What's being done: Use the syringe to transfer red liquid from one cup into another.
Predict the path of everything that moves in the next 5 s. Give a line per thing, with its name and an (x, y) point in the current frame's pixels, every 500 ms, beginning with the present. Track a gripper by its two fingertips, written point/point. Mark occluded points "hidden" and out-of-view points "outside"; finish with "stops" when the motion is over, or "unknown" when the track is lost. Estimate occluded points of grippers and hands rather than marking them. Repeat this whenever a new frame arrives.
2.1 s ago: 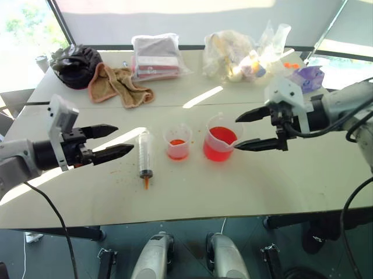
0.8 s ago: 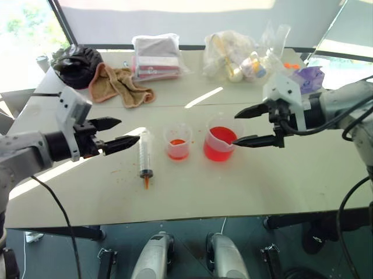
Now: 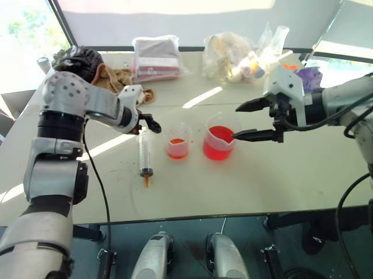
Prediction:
clear syringe with orange tip: (145, 155) (145, 155) (142, 153) (144, 123) (178, 63) (241, 79) (246, 102) (243, 109) (240, 112) (239, 110) (240, 109)
left gripper: (142, 121)/(160, 131) (129, 144)/(157, 146) (135, 148)/(149, 148) (140, 115)/(152, 116) (181, 52)/(190, 55) (248, 66)/(257, 73) (251, 90)/(262, 102) (246, 97)/(258, 109) (242, 100)/(255, 113) (240, 98)/(253, 111) (241, 98)/(253, 111)
right gripper: (235, 110)/(232, 136) (235, 110)/(232, 136) (236, 111)/(231, 136) (237, 109)/(233, 135) (245, 100)/(237, 126) (267, 79)/(253, 103) (276, 70)/(258, 87) (262, 78)/(251, 88) (252, 83)/(245, 87) (250, 80)/(243, 84) (251, 77)/(244, 80)

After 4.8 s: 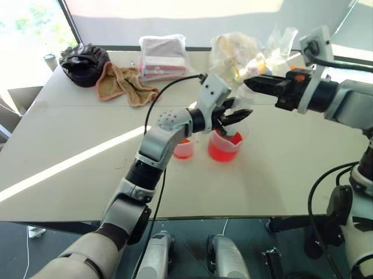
clear syringe with orange tip: (240, 109) (240, 109) (241, 108) (241, 105) (242, 71) (198, 61) (186, 81) (182, 96) (183, 102) stops
left gripper: (240, 97)/(253, 110) (241, 98)/(254, 112) (240, 99)/(253, 112) (239, 100)/(251, 113) (243, 69)/(256, 78) (195, 58)/(210, 67) (184, 76)/(198, 84) (181, 89)/(194, 99) (181, 95)/(195, 105) stops
right gripper: (250, 78)/(243, 81) (252, 76)/(245, 78) (252, 74)/(246, 77) (259, 59)/(244, 67) (275, 38)/(265, 40) (258, 40)/(248, 42) (235, 77)/(225, 86) (219, 80)/(208, 92) (205, 71)/(194, 80) (196, 69)/(187, 76) (187, 68)/(179, 73)

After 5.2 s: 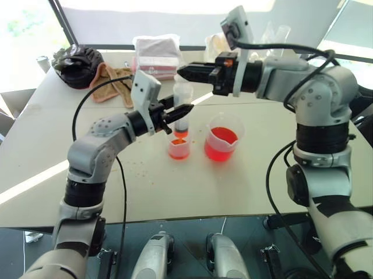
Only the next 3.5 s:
clear syringe with orange tip: (182, 103) (183, 105) (182, 108) (178, 106) (175, 99) (170, 80) (150, 90) (141, 127)
left gripper: (181, 95)/(194, 105) (181, 95)/(195, 106) (181, 96)/(195, 107) (176, 94)/(189, 105) (173, 86)/(186, 97) (166, 67)/(180, 73) (148, 77)/(159, 82) (140, 113)/(151, 119)
right gripper: (183, 68)/(177, 71) (184, 73)/(178, 76) (184, 77)/(178, 81) (182, 80)/(170, 94) (210, 86)/(199, 105) (224, 102)/(216, 123) (222, 115)/(215, 138) (221, 116)/(215, 142)

